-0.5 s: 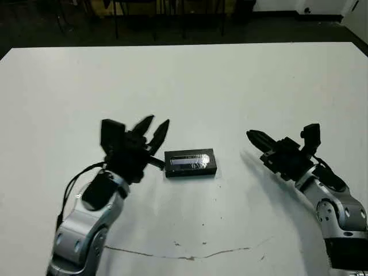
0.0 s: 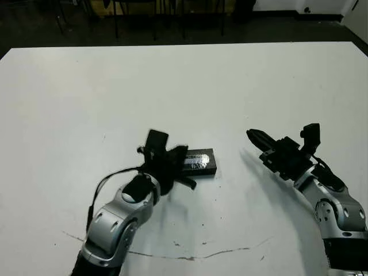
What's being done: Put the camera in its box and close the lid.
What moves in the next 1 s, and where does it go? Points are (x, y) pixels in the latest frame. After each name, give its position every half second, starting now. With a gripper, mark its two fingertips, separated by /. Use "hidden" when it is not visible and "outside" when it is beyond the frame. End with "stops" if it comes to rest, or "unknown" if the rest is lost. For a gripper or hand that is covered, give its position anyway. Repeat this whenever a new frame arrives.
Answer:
left gripper: (180, 146)/(187, 147) (186, 151)/(191, 153) (168, 151)/(173, 154)

